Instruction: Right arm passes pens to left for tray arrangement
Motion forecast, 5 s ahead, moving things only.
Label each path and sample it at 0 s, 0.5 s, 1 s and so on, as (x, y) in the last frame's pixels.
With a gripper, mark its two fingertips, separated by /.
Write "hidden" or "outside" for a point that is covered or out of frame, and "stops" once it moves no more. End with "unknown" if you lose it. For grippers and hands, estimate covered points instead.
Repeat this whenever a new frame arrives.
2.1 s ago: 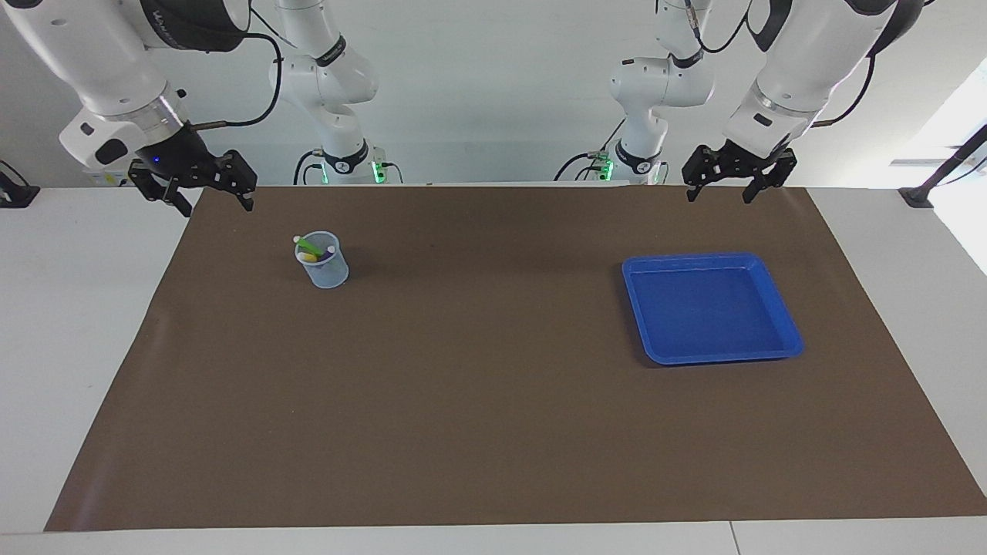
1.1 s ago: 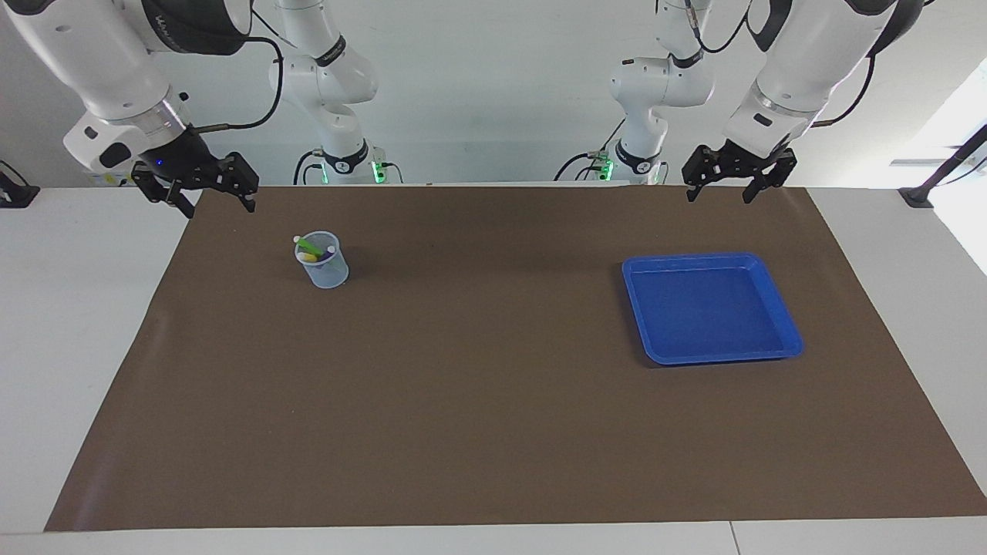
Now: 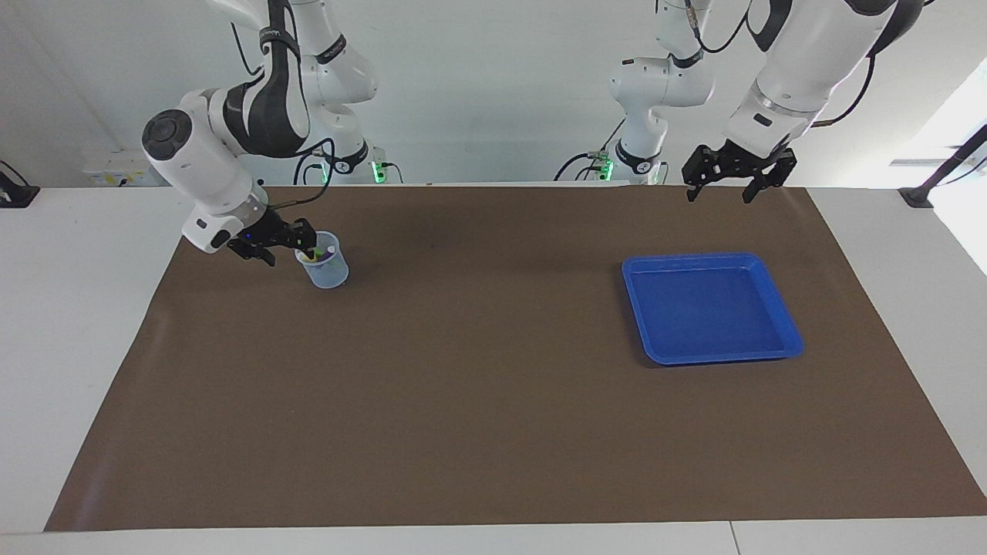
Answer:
yellow pen: (318, 264) (318, 264) (318, 264) (318, 264) (316, 261) (313, 243) (352, 230) (427, 229) (502, 227) (530, 222) (538, 217)
robot's left gripper: (693, 197)/(745, 198) (693, 197)/(745, 198) (693, 197)/(745, 198) (693, 197)/(745, 198) (693, 197)/(745, 198) (692, 197)/(744, 198) (669, 196)/(713, 195) (630, 211)/(648, 193) (608, 231)/(597, 194) (583, 238)/(565, 197) (554, 244)/(541, 206)
robot's right gripper: (275, 263)/(311, 256) (283, 266)/(316, 258) (289, 265)/(314, 259) (294, 263)/(311, 259) (297, 262)/(305, 260) (268, 233)/(278, 231) (329, 214)/(338, 212) (416, 217)/(423, 216) (472, 217)/(477, 218) (501, 211)/(506, 212) (508, 206)/(512, 207)

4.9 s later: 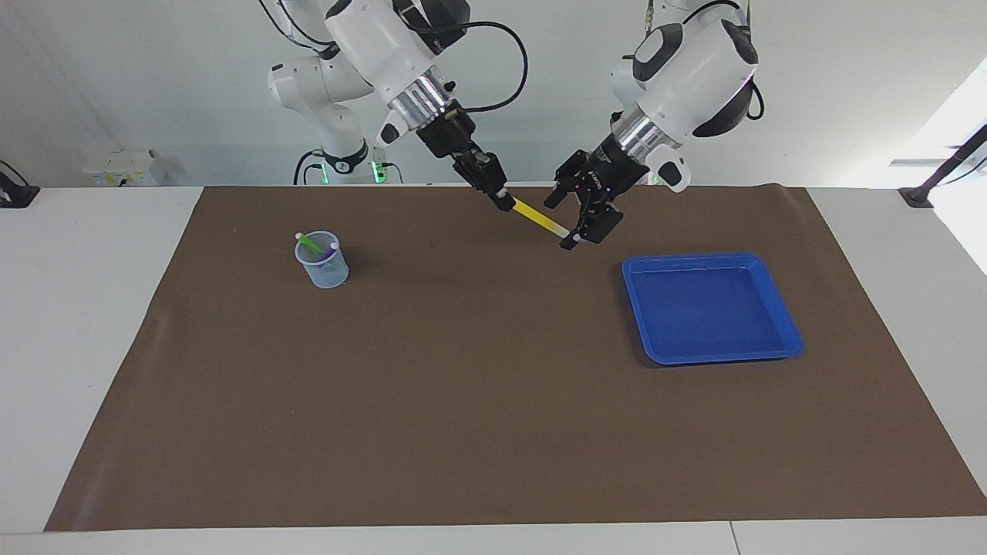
yellow pen: (538, 217) (538, 217) (538, 217) (538, 218) (537, 219) (543, 225) (575, 237) (630, 258) (673, 281) (687, 296) (686, 303)
robot's left gripper: (565, 246)/(548, 209) (548, 243)/(537, 207) (545, 241)/(536, 213) (541, 237)/(536, 221) (538, 230)/(536, 223) (549, 236)/(546, 228) (579, 247)/(577, 241) (643, 266)/(645, 261) (676, 292)/(682, 289) (695, 314)/(703, 313) (687, 327)/(696, 327)
robot's right gripper: (507, 207)/(512, 207) (508, 206)/(512, 207) (507, 207)/(512, 208) (506, 207)/(511, 208) (504, 209)/(508, 210) (492, 203)/(512, 207) (397, 211)/(437, 207) (328, 221)/(372, 203) (305, 235)/(340, 206) (317, 263)/(341, 230) (323, 268)/(341, 237)

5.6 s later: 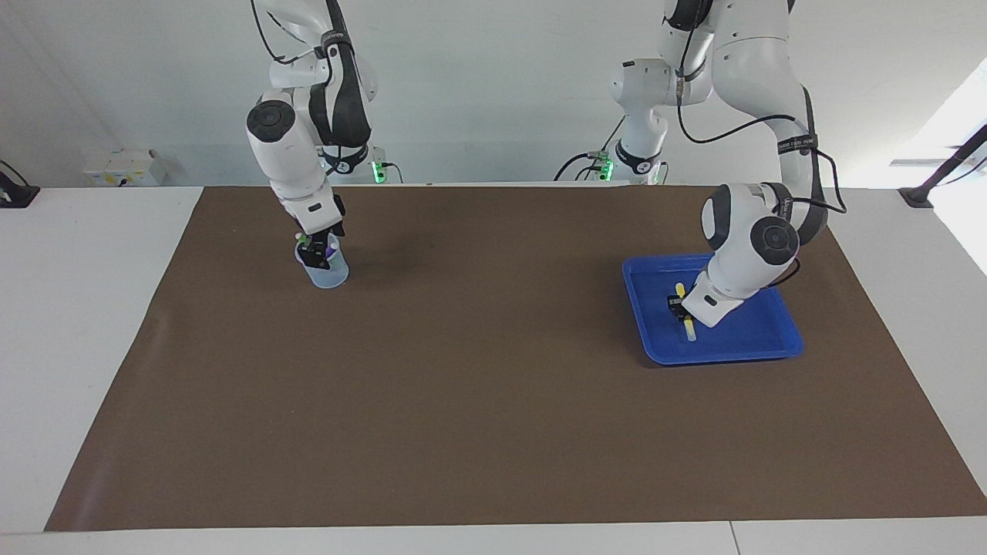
purple pen: (324, 261) (324, 261) (324, 261) (324, 261) (324, 262) (322, 264) (315, 254) (346, 238) (413, 229) (475, 226) (508, 224)
robot's left gripper: (682, 320)/(690, 320) (676, 312)/(684, 311) (673, 316)/(680, 315) (667, 317)/(686, 313) (660, 318)/(697, 310) (664, 301)/(704, 293) (641, 265)/(679, 253) (611, 233)/(634, 212) (578, 234)/(581, 200) (517, 226)/(510, 186) (511, 227)/(498, 190)
robot's right gripper: (326, 268)/(340, 237) (326, 267)/(339, 239) (328, 264)/(338, 240) (329, 263)/(338, 241) (330, 260)/(337, 245) (330, 258)/(333, 251) (305, 243)/(311, 237) (335, 239)/(344, 235) (393, 230)/(401, 229) (455, 225)/(460, 225) (482, 217)/(487, 217)

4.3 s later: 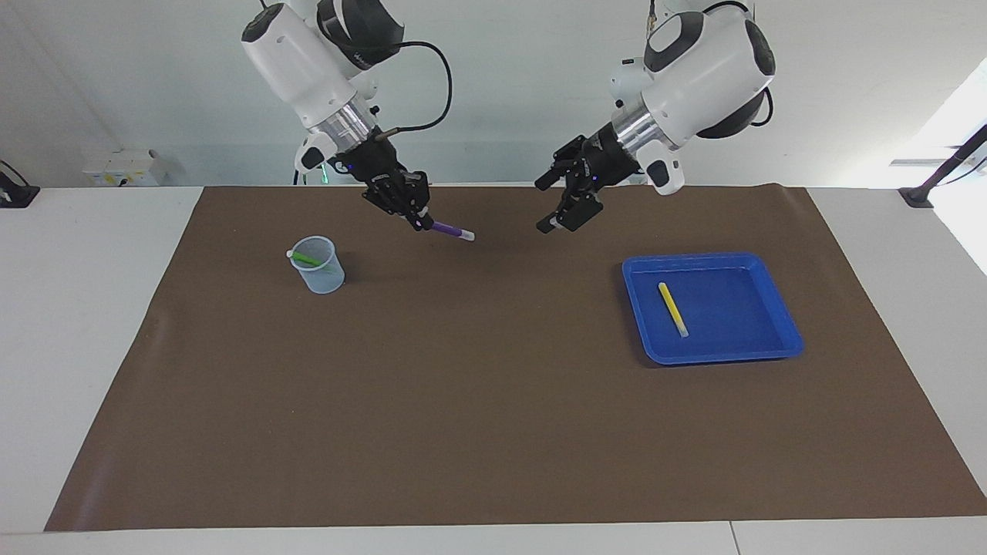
purple pen: (446, 228) (504, 224) (509, 224) (510, 224) (510, 224) (510, 224) (510, 225) (513, 230) (552, 250) (624, 264) (685, 288)
robot's left gripper: (542, 229)/(539, 190) (508, 227)/(497, 188) (515, 229)/(500, 192) (519, 240)/(504, 205) (514, 239)/(503, 213) (510, 235)/(504, 222) (508, 233)/(506, 227) (513, 239)/(511, 233) (554, 259)/(551, 254) (624, 273)/(625, 268) (682, 293)/(687, 291)
robot's right gripper: (424, 227)/(430, 227) (477, 219)/(482, 219) (481, 218)/(486, 219) (481, 219)/(485, 219) (480, 219)/(485, 220) (480, 219)/(485, 220) (480, 220)/(484, 220) (474, 217)/(489, 219) (391, 209)/(429, 205) (291, 228)/(331, 217) (272, 248)/(302, 239)

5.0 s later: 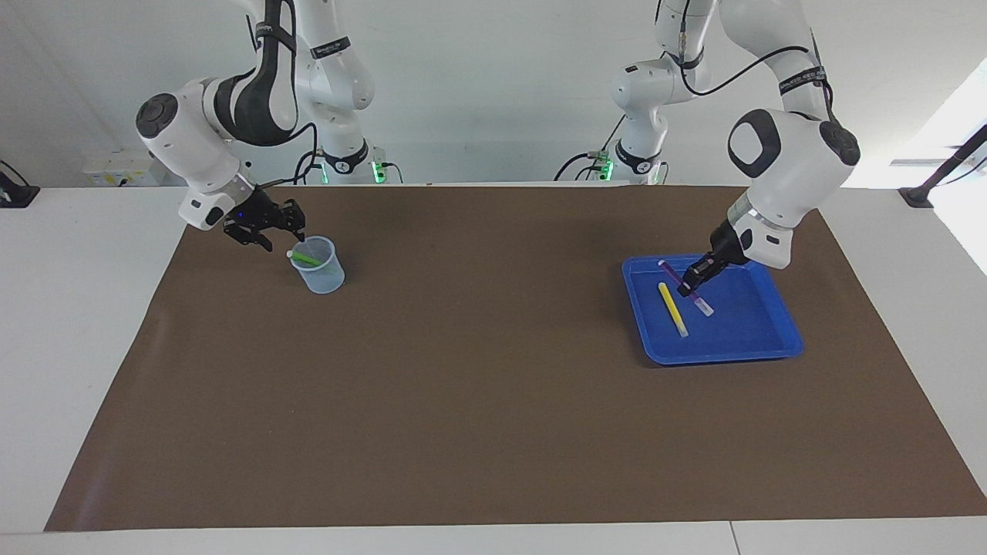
purple pen: (686, 288) (709, 310) (714, 316) (708, 311) stops
green pen: (311, 262) (311, 262) (311, 262) (311, 262) (311, 262) (311, 262) (312, 262) (312, 261) (313, 261) (322, 253) (325, 235)
robot's left gripper: (683, 294)/(687, 291) (710, 316)/(717, 315) (711, 322)/(718, 321) (704, 316)/(711, 315) (699, 317)/(717, 313) (693, 317)/(730, 309) (684, 298)/(723, 287) (643, 273)/(670, 253) (607, 251)/(620, 222) (596, 247)/(597, 213) (584, 248)/(572, 208)
robot's right gripper: (272, 248)/(302, 239) (273, 257)/(301, 249) (275, 259)/(301, 252) (276, 259)/(302, 253) (281, 259)/(301, 254) (280, 261)/(300, 257) (282, 261)/(299, 258) (287, 262)/(301, 258) (291, 262)/(299, 260) (296, 257)/(303, 255) (296, 225)/(305, 222)

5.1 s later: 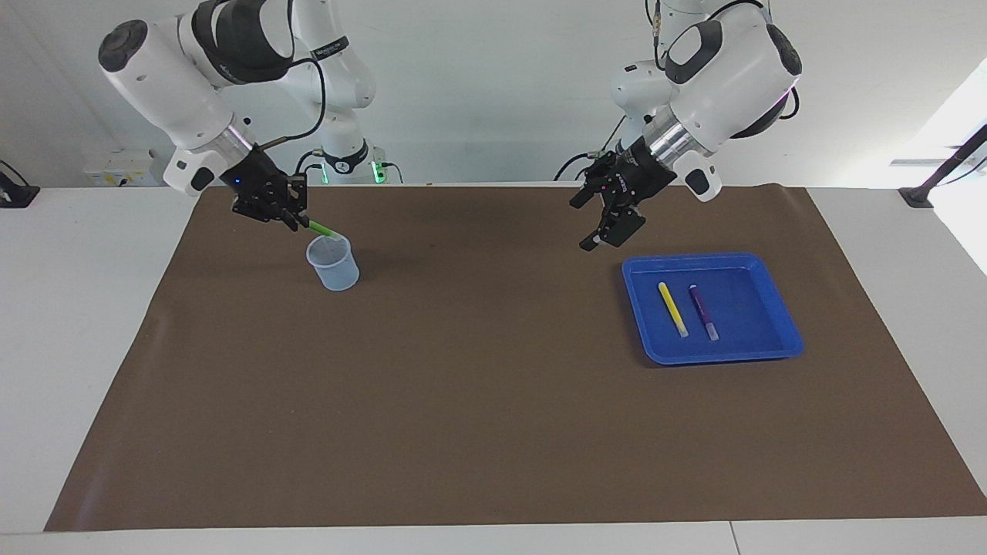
green pen: (324, 231) (364, 218) (470, 226) (507, 216) (522, 210) stops
robot's left gripper: (580, 248)/(568, 208) (562, 244)/(548, 204) (534, 237)/(522, 198) (515, 231)/(504, 195) (509, 226)/(499, 191) (513, 225)/(503, 191) (511, 223)/(504, 195) (514, 223)/(509, 205) (516, 220)/(514, 214) stops
robot's right gripper: (295, 222)/(304, 219) (376, 217)/(384, 216) (441, 216)/(447, 217) (477, 205)/(483, 206) (497, 198)/(502, 199) (494, 201)/(500, 202) (492, 203)/(497, 204) (488, 205)/(494, 206) (490, 204)/(495, 205) (487, 204)/(495, 206) (453, 204)/(483, 208)

